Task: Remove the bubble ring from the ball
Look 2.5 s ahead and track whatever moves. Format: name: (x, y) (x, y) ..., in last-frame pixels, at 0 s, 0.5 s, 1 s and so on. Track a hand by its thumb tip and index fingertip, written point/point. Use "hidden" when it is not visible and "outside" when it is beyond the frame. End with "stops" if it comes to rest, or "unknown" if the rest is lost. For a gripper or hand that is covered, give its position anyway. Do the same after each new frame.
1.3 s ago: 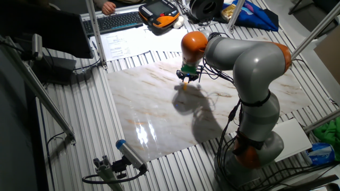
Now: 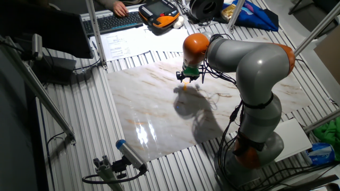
human hand: (127, 12)/(126, 16) (130, 13)/(129, 17) (121, 14)/(120, 20) (119, 14)/(118, 20) (127, 13)/(125, 17) (134, 10)/(133, 14)

